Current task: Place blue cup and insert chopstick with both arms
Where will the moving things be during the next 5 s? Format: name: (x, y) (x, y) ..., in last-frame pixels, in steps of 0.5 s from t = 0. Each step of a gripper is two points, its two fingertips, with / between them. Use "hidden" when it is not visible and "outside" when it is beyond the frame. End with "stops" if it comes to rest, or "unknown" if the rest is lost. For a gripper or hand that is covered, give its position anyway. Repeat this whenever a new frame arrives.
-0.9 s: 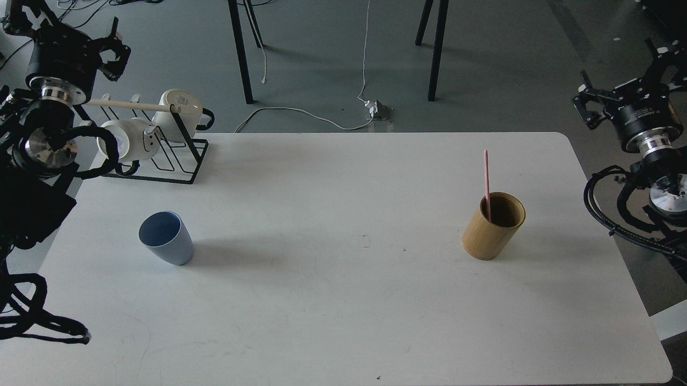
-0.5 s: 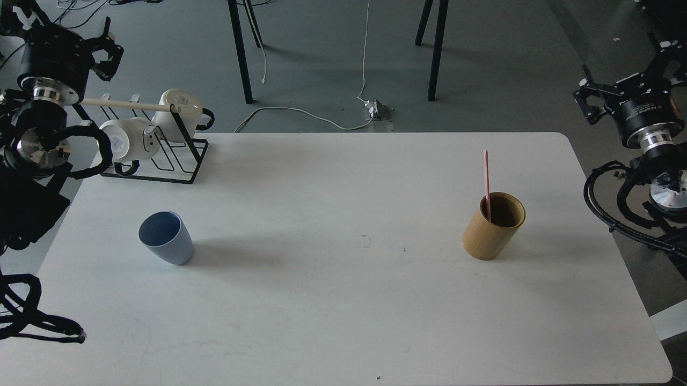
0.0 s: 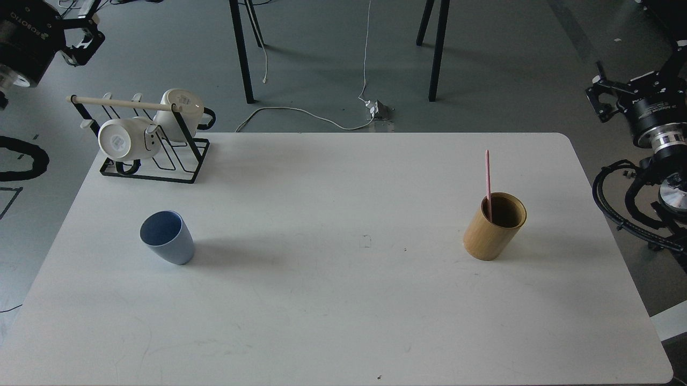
blue cup: (166, 238) (166, 238) (166, 238) (166, 238) (177, 232) (271, 233) (365, 251) (375, 253) (381, 254) stops
robot's left gripper: outside/(115, 10) (169, 130)/(144, 138) (166, 214)/(143, 202) (160, 222)/(145, 216) (159, 215)/(159, 215) (261, 169)/(261, 169) (363, 228)/(362, 227) (380, 235)/(377, 230) (397, 232)/(376, 202) (336, 14)/(326, 53) outside/(181, 5)
robot's right gripper: (667, 27)/(602, 55) outside/(644, 40) outside/(661, 36) outside/(662, 38) outside/(666, 40) outside outside outside outside outside/(672, 27) (568, 85)/(592, 103)

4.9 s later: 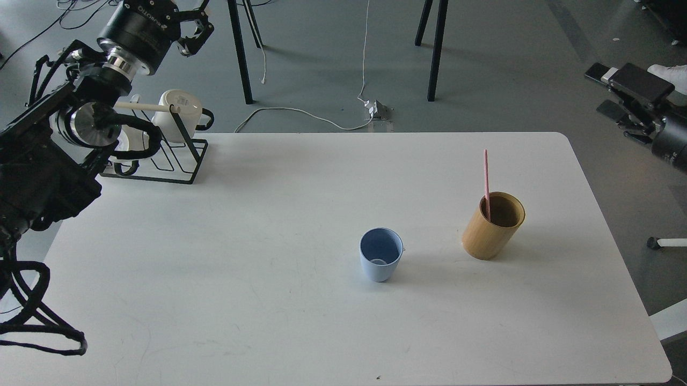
pink chopstick: (488, 199) (488, 199) (488, 199) (488, 198) (506, 168) (434, 115) (397, 154) (376, 213) (372, 224) stops
robot's left gripper: outside outside/(155, 19) outside/(156, 27) outside/(153, 26) outside/(149, 22) outside/(143, 19) outside/(136, 21) outside/(141, 21) outside/(139, 23) outside/(134, 19) outside/(142, 12)
robot's right gripper: (583, 68)/(596, 99) (504, 156)/(532, 151) (475, 178)/(490, 174) (478, 179)/(479, 178) (491, 164)/(491, 164) (439, 66)/(439, 66) (372, 151)/(372, 151) (365, 191)/(369, 189) (361, 198)/(377, 192) (432, 32)/(457, 50) outside

